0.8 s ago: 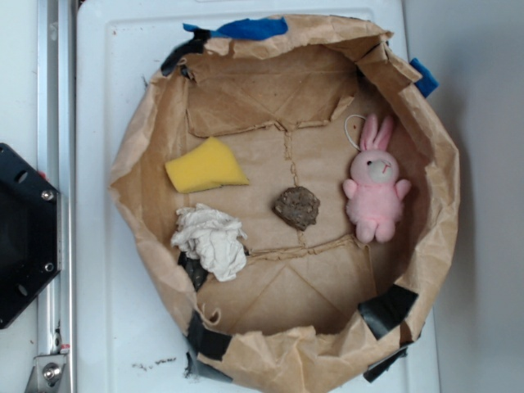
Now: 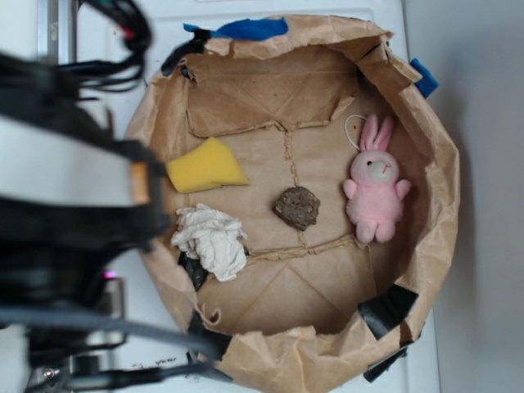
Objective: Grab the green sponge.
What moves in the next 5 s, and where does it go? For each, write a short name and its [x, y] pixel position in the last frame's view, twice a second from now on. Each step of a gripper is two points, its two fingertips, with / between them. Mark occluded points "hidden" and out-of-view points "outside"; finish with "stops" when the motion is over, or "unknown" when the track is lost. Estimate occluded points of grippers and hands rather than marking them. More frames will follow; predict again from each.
yellow sponge: [206, 167] hidden [206, 167] [206, 167] [206, 167] [206, 167] [206, 167] [206, 167] [201, 169] [197, 172] [191, 180]
crumpled white paper: [210, 240] [210, 240] [210, 240] [210, 240] [210, 239] [212, 238] [211, 239] [209, 240] [203, 242] [198, 243] [188, 243]
robot's right gripper: [98, 163]/[104, 290] [211, 131]/[226, 242] [212, 129]/[226, 240] [233, 127]/[246, 213] [227, 121]/[244, 195] [215, 84]/[238, 155] [213, 110]/[242, 177] [221, 129]/[252, 195] [206, 146]/[236, 211] [199, 155]/[227, 220] [193, 174]/[214, 220]

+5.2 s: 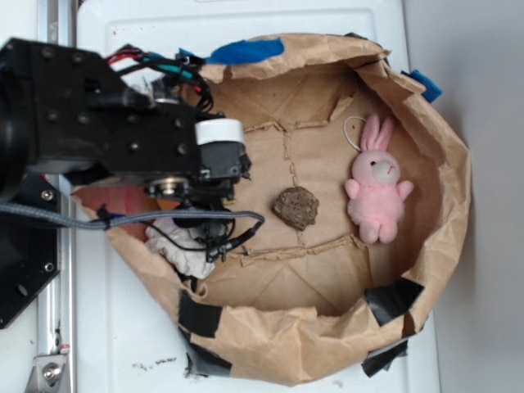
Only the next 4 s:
yellow sponge: [187, 185] [187, 178] [187, 172] [208, 143] [230, 147] [259, 167] [267, 177] [268, 180] [269, 181]
crumpled white paper: [182, 242] [187, 241] [192, 240] [208, 238] stops
robot's right gripper: [190, 183]/[206, 221] [184, 200]/[195, 227] [201, 168]/[209, 188] [231, 135]/[238, 157] [249, 145]/[255, 170] [277, 162]/[280, 187] [283, 172]/[286, 198] [283, 179]/[286, 204] [284, 179]/[287, 204]

